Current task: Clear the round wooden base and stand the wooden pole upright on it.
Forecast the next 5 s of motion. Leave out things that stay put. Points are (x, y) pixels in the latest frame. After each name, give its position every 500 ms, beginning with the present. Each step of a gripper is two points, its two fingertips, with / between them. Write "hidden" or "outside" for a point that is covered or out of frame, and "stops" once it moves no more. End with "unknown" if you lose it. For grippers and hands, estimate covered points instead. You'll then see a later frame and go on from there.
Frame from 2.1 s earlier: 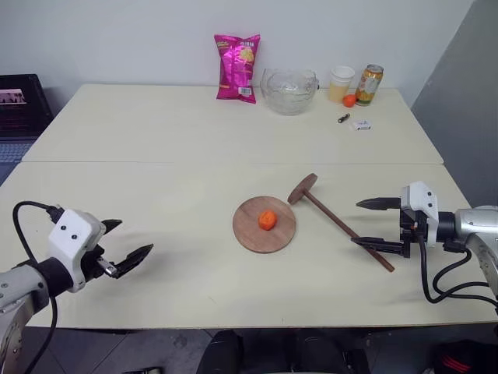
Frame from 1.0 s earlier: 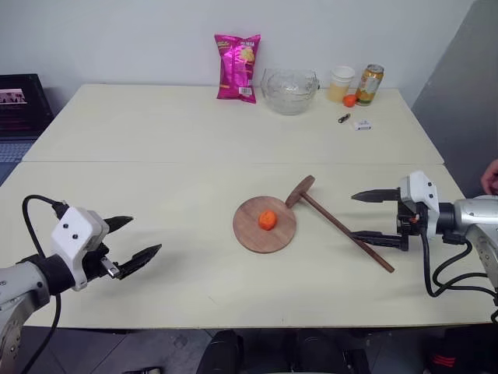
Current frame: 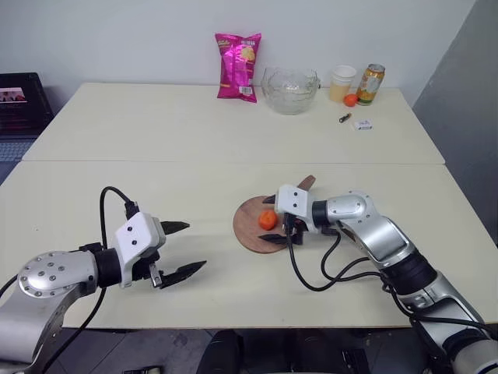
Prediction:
small orange fruit: (267, 220) (297, 210) (334, 198) (371, 185) (380, 195) (381, 197) (381, 197) hidden (381, 197) hidden hidden
wooden pole with disc top: (332, 218) (332, 218) (332, 218) (332, 218) (332, 218) (332, 218) (332, 218) (332, 218) (332, 218) (328, 203) (319, 174)
left gripper: (190, 225)/(207, 261) (213, 214)/(227, 252) (239, 199)/(252, 239) (265, 184)/(276, 225) (279, 187)/(289, 227) (248, 198)/(258, 235) (230, 215)/(241, 251) (237, 220)/(249, 257) (236, 221)/(248, 258) (232, 220)/(245, 255) (225, 217)/(239, 253)
right gripper: (261, 202)/(258, 237) (293, 195)/(288, 222) (331, 187)/(325, 206) (369, 178)/(362, 189) (378, 192)/(370, 197) (406, 163)/(377, 183) (359, 188)/(345, 217) (341, 209)/(327, 232) (332, 222)/(325, 233) (329, 210)/(324, 217) (318, 188)/(315, 193)

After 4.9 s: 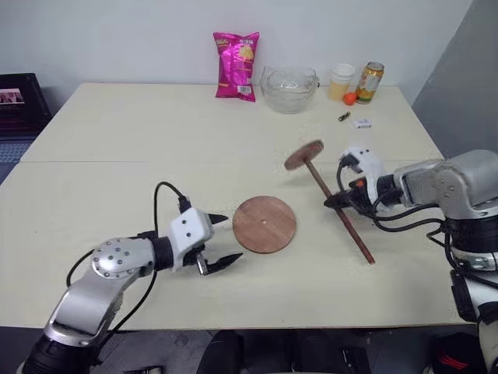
wooden pole with disc top: (325, 190) (295, 108) (266, 126) (256, 145) (254, 152) (254, 157) (256, 158) (252, 161) (254, 162) (261, 160) (263, 160)
left gripper: (229, 218)/(243, 253) (209, 214)/(225, 250) (203, 215)/(221, 249) (204, 221)/(218, 257) (207, 222)/(220, 259) (208, 221)/(221, 257) (207, 221)/(220, 257) (206, 222)/(220, 258) stops
right gripper: (327, 199)/(324, 204) (285, 144)/(281, 150) (258, 158)/(254, 165) (251, 170)/(247, 179) (249, 175)/(245, 183) (252, 179)/(247, 187) (253, 180)/(249, 188) (251, 183)/(247, 191) (252, 183)/(247, 191) (256, 182)/(251, 189) (257, 182)/(253, 189)

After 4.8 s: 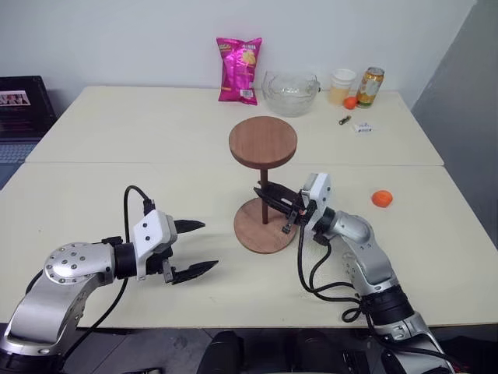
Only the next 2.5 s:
left gripper: (205, 225)/(219, 261) (205, 225)/(219, 261) (205, 225)/(219, 261) (207, 224)/(219, 259) (206, 216)/(219, 252) (184, 207)/(202, 242)
right gripper: (258, 182)/(253, 188) (257, 184)/(252, 191) (258, 185)/(254, 192) (268, 196)/(254, 220) (278, 195)/(262, 224) (321, 188)/(313, 224)

